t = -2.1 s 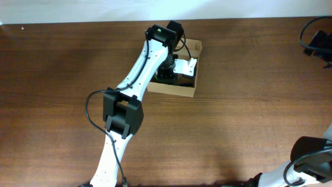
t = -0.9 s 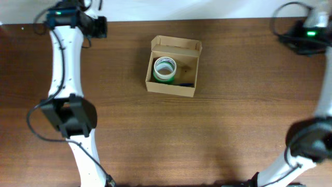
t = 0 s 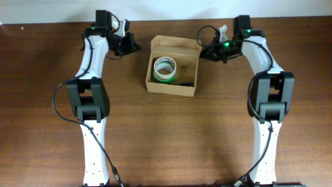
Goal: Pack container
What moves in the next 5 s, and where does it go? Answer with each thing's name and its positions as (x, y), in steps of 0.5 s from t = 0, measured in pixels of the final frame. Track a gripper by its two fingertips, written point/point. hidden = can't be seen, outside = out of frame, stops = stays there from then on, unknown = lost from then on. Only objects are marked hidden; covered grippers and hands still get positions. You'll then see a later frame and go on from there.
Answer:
cardboard box with hinged lid: (174, 66) (174, 64) (174, 61) (169, 51) (168, 56) (171, 72) stops
robot's left gripper: (142, 47)/(142, 47) (151, 49)/(151, 49) (155, 45)/(155, 45) (153, 27)/(153, 27) (155, 25)/(155, 25) (152, 37)/(152, 37) (145, 54)/(145, 54) (154, 72)/(154, 72) (153, 68)/(153, 68) (115, 22)/(116, 23) (59, 17)/(105, 27)
robot's right gripper: (199, 55)/(199, 55) (196, 54)/(196, 54) (196, 51)/(196, 51) (192, 38)/(192, 38) (192, 38)/(192, 38) (193, 47)/(193, 47) (194, 66)/(194, 66) (193, 81)/(193, 81) (196, 76)/(196, 76) (241, 34)/(241, 34) (263, 47)/(308, 39)

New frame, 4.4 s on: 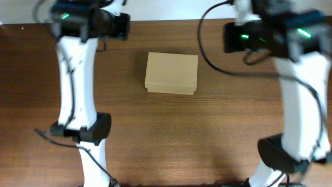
robot's left gripper: (124, 28)/(124, 28) (63, 16)/(108, 25) (58, 18)/(105, 27) (58, 18)/(105, 27) (58, 18)/(105, 27) (58, 18)/(105, 27) (58, 18)/(105, 27) (58, 18)/(105, 27) (50, 11)/(99, 19) (32, 58)/(80, 56) (56, 108)/(92, 101)
robot's right gripper: (228, 38)/(228, 38) (258, 43)/(300, 36) (265, 48)/(311, 40) (286, 38)/outside (268, 96)/(302, 100) (247, 120)/(274, 125) (245, 122)/(271, 127) stops

